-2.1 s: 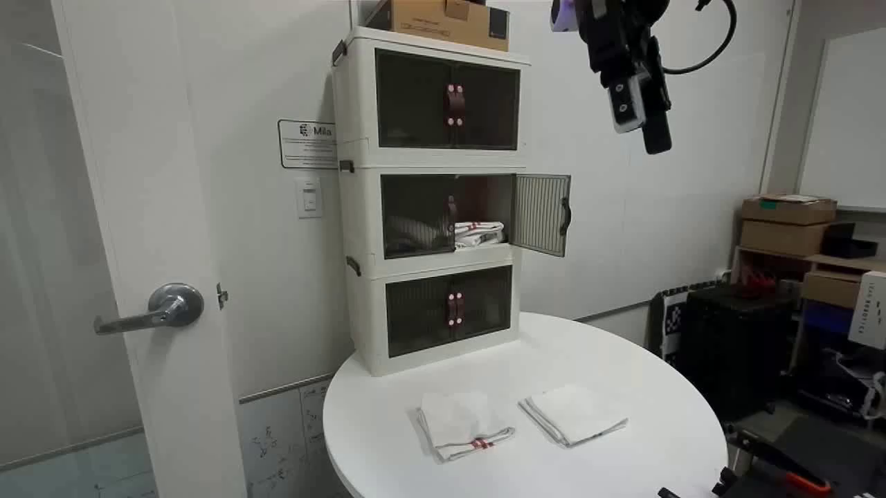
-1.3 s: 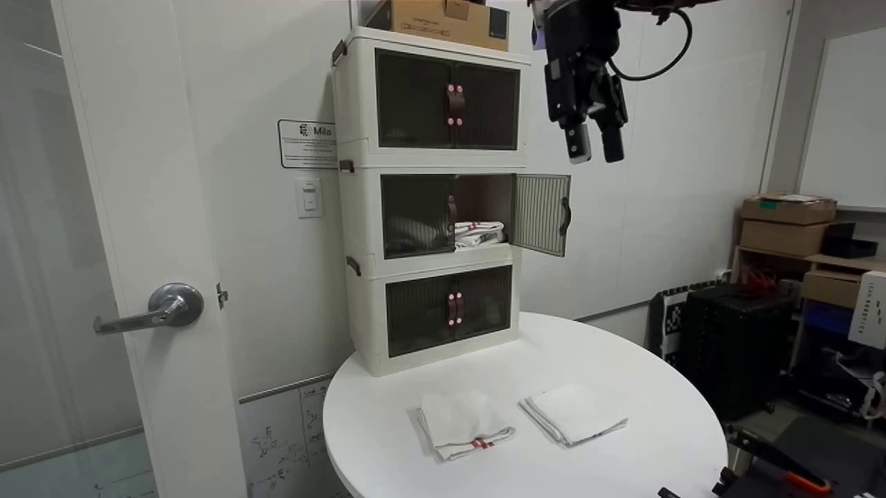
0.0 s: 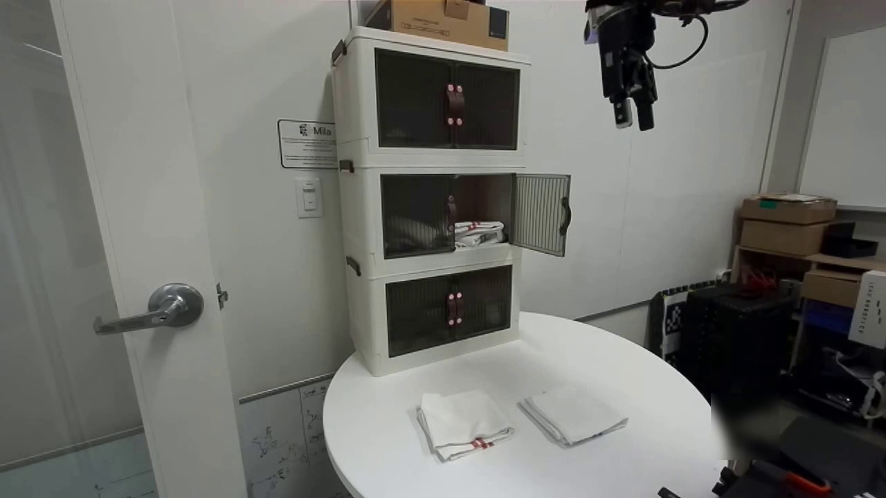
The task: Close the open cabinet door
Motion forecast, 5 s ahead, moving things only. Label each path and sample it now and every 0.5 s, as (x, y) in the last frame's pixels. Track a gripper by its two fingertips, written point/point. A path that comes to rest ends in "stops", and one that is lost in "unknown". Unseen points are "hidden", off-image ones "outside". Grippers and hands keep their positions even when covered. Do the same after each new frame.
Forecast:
gripper: (647, 130)/(626, 129) (649, 137)/(628, 140) (627, 150)/(612, 152) (621, 154)/(614, 156) (610, 152)/(600, 157) (600, 163)/(587, 168) (588, 173)/(572, 180) (579, 179)/(562, 187) (568, 178)/(552, 186) (549, 181)/(538, 186) (538, 172)/(536, 164)

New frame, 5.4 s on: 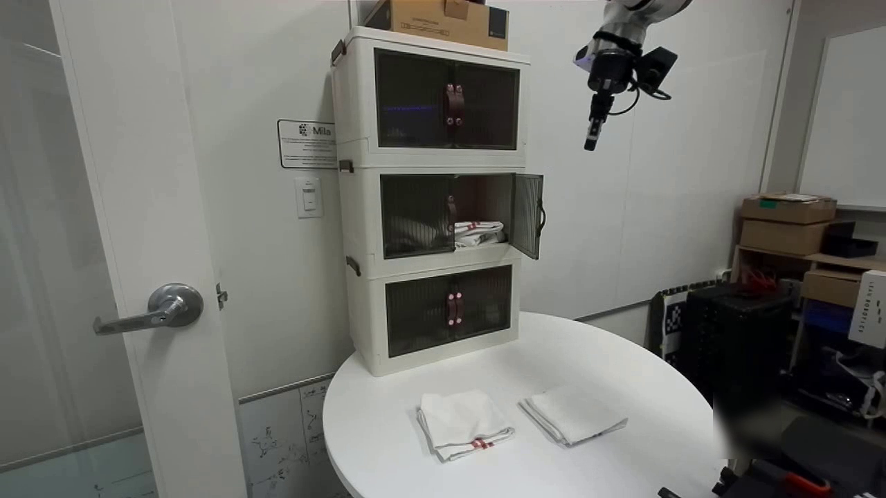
translucent ribbed cabinet door: (526, 214) (526, 214) (526, 214) (526, 214) (526, 214) (526, 214) (517, 214) (493, 213) (486, 212) stops
gripper: (590, 152)/(592, 142) (619, 143)/(624, 143) (584, 147)/(588, 153) (576, 157)/(580, 164) (574, 163)/(577, 170) (571, 177)/(574, 184) (543, 199)/(547, 209) (504, 203)/(501, 212) (496, 199)/(482, 204) (496, 196)/(474, 198) (496, 193)/(472, 195)

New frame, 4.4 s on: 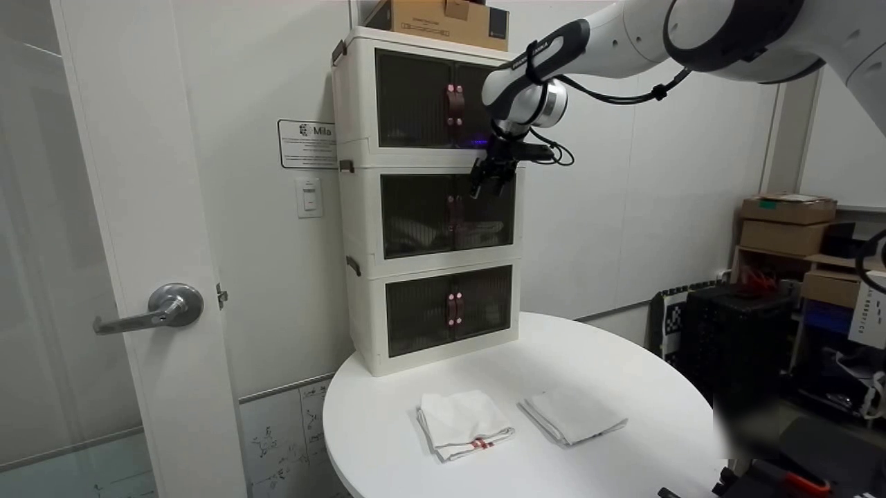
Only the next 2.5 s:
gripper: (496, 196)/(475, 199) (496, 194)/(472, 196) (488, 186)/(468, 185) (463, 186)/(441, 183) (463, 196)/(432, 195) (499, 180)/(464, 179)

